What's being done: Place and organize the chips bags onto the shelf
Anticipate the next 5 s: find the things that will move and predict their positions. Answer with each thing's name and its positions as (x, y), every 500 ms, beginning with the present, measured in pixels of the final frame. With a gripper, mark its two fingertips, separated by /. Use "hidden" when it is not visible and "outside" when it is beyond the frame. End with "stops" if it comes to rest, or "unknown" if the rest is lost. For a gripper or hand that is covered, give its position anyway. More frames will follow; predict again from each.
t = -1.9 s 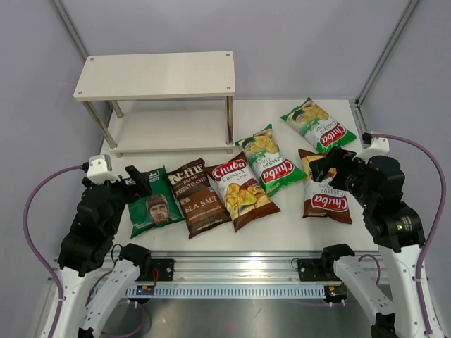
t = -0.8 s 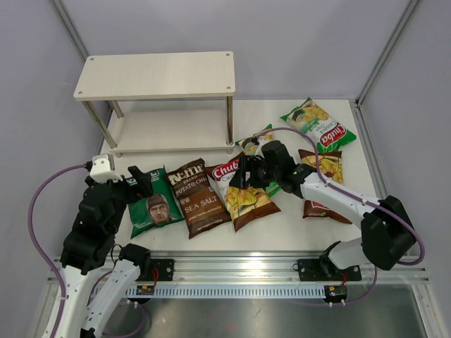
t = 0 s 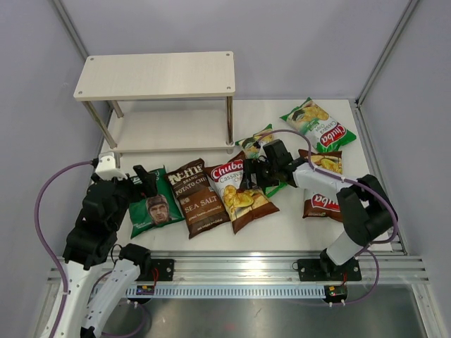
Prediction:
brown Chuba cassava chips bag: (240, 191) (240, 191) (245, 185) (253, 165) (261, 147) (265, 143) (259, 142) (257, 142) (255, 160) (258, 178) (264, 183)
robot's left gripper: (128, 178)/(154, 173) (128, 178)/(155, 173) (130, 178)/(157, 173) (195, 178)/(206, 179) (228, 179)/(236, 187) (230, 170)/(245, 177) (236, 167)/(248, 178) (240, 170)/(241, 170) (240, 184)/(240, 185) (234, 199)/(234, 201) (235, 213)/(235, 215)
robot's right gripper: (242, 188)/(260, 185) (239, 187)/(246, 187) (246, 183)/(251, 183) (258, 160)/(261, 162) (268, 148)/(268, 151) (275, 146)/(275, 148) (268, 147)/(267, 149) (269, 149)/(268, 151) (275, 164)/(282, 158) (285, 183)/(288, 182) (279, 183)/(270, 178)

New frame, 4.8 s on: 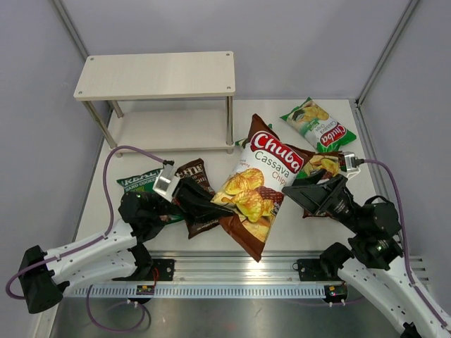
brown Chuba cassava chips bag: (261, 187) (269, 177) (276, 163) (280, 151) (276, 145) (243, 127) (188, 96) (131, 65) (112, 66) (107, 68) (103, 66)
robot's left gripper: (235, 210)/(234, 211) (239, 215)/(239, 216) (245, 182)/(240, 209) (245, 166)/(243, 175) (243, 160)/(245, 160) (231, 149)/(232, 149) (168, 106)/(170, 105) (115, 78)/(115, 75) (95, 74)/(95, 71) (82, 85)/(86, 71) (77, 82)/(80, 76)
robot's right gripper: (283, 186)/(278, 181) (276, 176)/(273, 174) (293, 163)/(292, 162) (287, 152)/(288, 151) (283, 146)/(284, 145) (282, 155)/(290, 147) (291, 154)/(303, 148) (292, 153)/(306, 152) (294, 154)/(309, 153) (298, 156)/(314, 156) (298, 156)/(314, 156)

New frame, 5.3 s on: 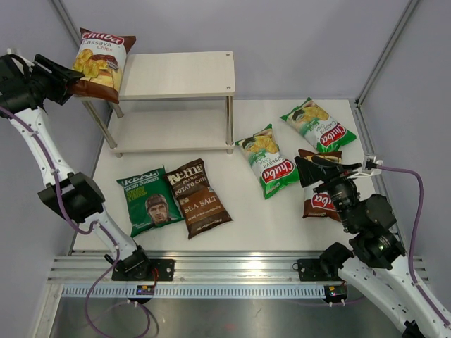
brown Chuba cassava chips bag: (325, 186) (325, 186) (325, 186) (325, 186) (325, 186) (324, 186) (320, 180) (314, 169) (306, 161) (302, 156) (302, 153)
robot's left gripper: (76, 87)/(81, 74) (60, 92)/(72, 70) (54, 69)/(79, 51) (184, 139)/(210, 142) (194, 187)/(215, 198) (193, 200)/(211, 214) (191, 199)/(210, 212) (209, 186)/(227, 196) (244, 174)/(258, 189) (275, 166)/(286, 189) (289, 170)/(295, 184)
robot's right gripper: (297, 156)/(313, 156) (285, 156)/(304, 156) (268, 156)/(292, 157) (303, 152)/(328, 161) (342, 158)/(357, 178) (326, 158)/(334, 173) (325, 164)/(326, 167) (324, 152)/(325, 154) (319, 142)/(319, 143) (319, 136)/(319, 137) (320, 138)/(320, 139)

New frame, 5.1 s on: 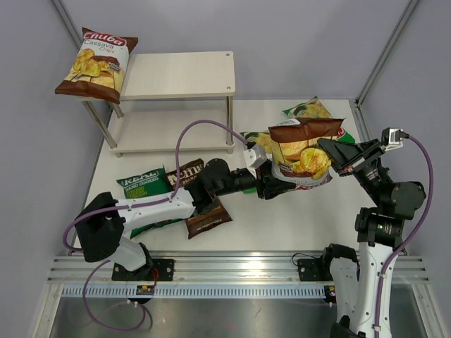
brown Chuba cassava chips bag: (302, 153) (289, 158) (278, 164) (274, 170) (279, 159) (283, 151) (293, 135) (302, 118) (308, 103) (304, 98) (293, 101)
robot's left gripper: (291, 172)/(295, 182) (278, 180)/(280, 189) (255, 192)/(252, 201) (256, 195)/(252, 202) (268, 182)/(264, 188) (271, 175)/(269, 178) (268, 162)/(263, 172) (242, 143)/(241, 157) (256, 133)/(253, 147) (266, 126)/(266, 139) (262, 127)/(262, 129)
robot's right gripper: (320, 138)/(320, 139) (316, 140)/(318, 141) (300, 182)/(311, 161) (297, 198)/(302, 171) (298, 176)/(298, 158) (298, 164)/(296, 152) (297, 145)/(297, 143) (310, 126)/(309, 124) (314, 114)/(311, 112) (307, 114)/(304, 112) (304, 117)/(295, 115)

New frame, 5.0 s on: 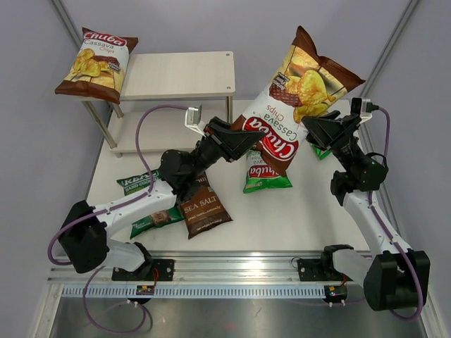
brown Chuba cassava chips bag: (293, 101) (237, 80) (205, 73) (175, 67) (158, 65) (156, 66) (156, 64) (156, 62) (151, 64) stops
robot's left gripper: (262, 127)/(262, 129) (216, 108)/(217, 109) (155, 81)/(157, 76) (150, 80)/(151, 74) (144, 85)/(147, 74) (135, 94)/(143, 77) (131, 84)/(135, 76) (126, 84)/(131, 75) (103, 71)/(118, 50) (114, 141)/(135, 130) (131, 187)/(154, 181)
robot's right gripper: (304, 117)/(295, 115) (299, 127)/(297, 122) (296, 136)/(306, 134) (296, 138)/(309, 138) (296, 139)/(309, 138) (296, 140)/(308, 140) (297, 140)/(309, 140) (297, 141)/(309, 141) (288, 139)/(300, 141) (278, 147)/(287, 150) (230, 171)/(240, 173)

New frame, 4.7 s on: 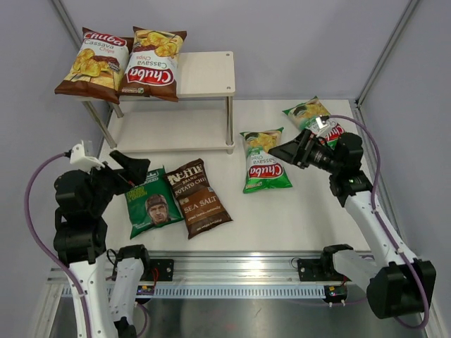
brown Kettle sea salt chips bag: (197, 198) (197, 198) (198, 198) (205, 194) (219, 176) (238, 151) (241, 146) (243, 148) (258, 163) (272, 171) (279, 164)
robot's left gripper: (126, 169)/(148, 159) (132, 189)/(155, 185) (133, 193)/(157, 189) (134, 193)/(158, 189) (152, 190)/(172, 187) (190, 183)/(202, 185) (216, 176)/(222, 184) (230, 173)/(231, 176) (235, 187)/(234, 191) (245, 204)/(242, 208) (244, 184)/(240, 204)
robot's right gripper: (269, 151)/(278, 155) (216, 175)/(228, 176) (207, 186)/(218, 185) (207, 189)/(209, 189) (222, 170)/(222, 170) (245, 149)/(245, 149) (251, 145)/(251, 145) (250, 147)/(250, 148) (273, 166)/(283, 155) (272, 188)/(278, 168) (282, 166)/(283, 164)

